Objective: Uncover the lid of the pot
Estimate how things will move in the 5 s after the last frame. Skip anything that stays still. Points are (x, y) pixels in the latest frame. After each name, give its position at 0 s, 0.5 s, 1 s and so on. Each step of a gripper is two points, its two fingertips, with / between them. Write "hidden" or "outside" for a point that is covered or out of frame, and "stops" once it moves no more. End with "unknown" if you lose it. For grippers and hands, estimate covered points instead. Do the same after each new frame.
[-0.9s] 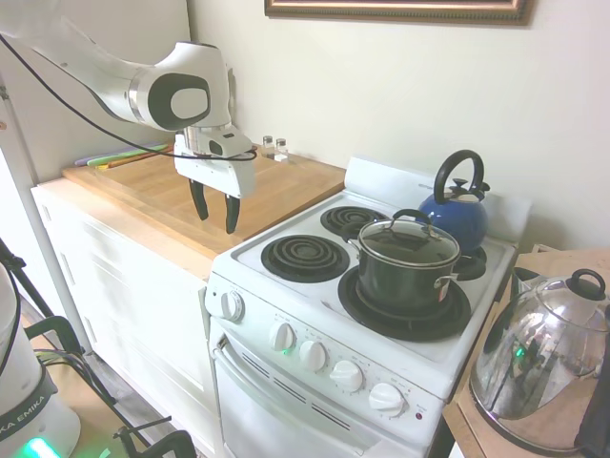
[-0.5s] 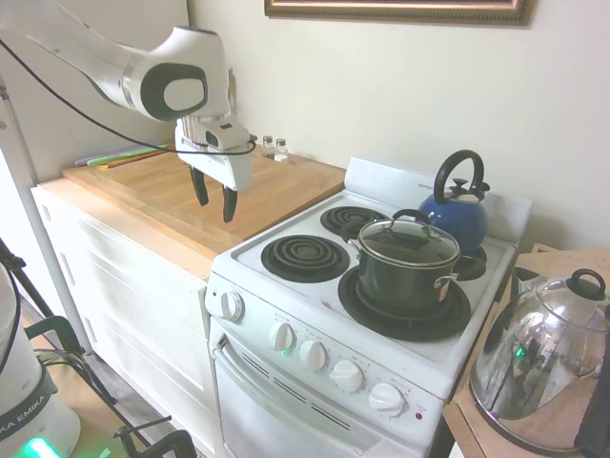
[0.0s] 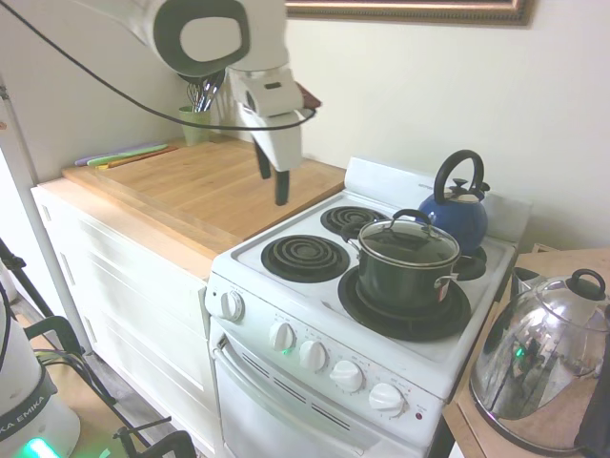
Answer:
glass pot lid with black handle: (409, 239) (409, 239) (409, 239) (409, 239) (409, 239) (412, 239) (366, 179) (316, 114) (273, 63) (271, 98) (269, 128)
gripper: (275, 199)/(259, 176) (369, 206)/(362, 181) (408, 215)/(403, 194) (402, 228)/(399, 212) (402, 224)/(400, 217) (403, 220)/(402, 220) (408, 215)/(408, 215) (382, 136)/(382, 136) (274, 43)/(274, 43) (264, 86)/(264, 86) (270, 115)/(270, 115)

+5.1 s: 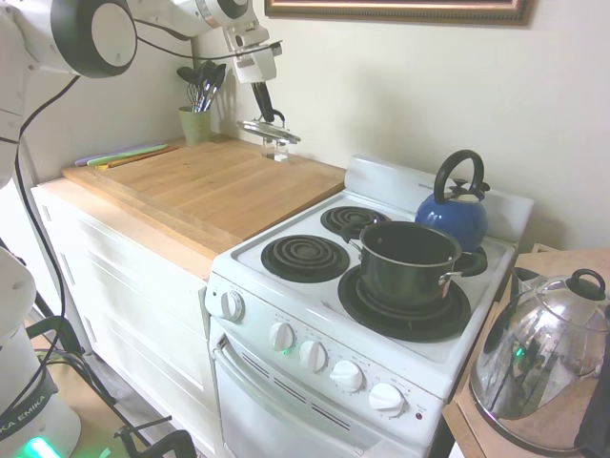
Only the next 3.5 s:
glass pot lid with black handle: (269, 131) (276, 157) (274, 172) (280, 180) stops
gripper: (270, 118)/(270, 118) (277, 143)/(277, 143) (274, 160)/(274, 160) (275, 169)/(275, 169) (276, 172)/(276, 172) (273, 171)/(273, 171) stops

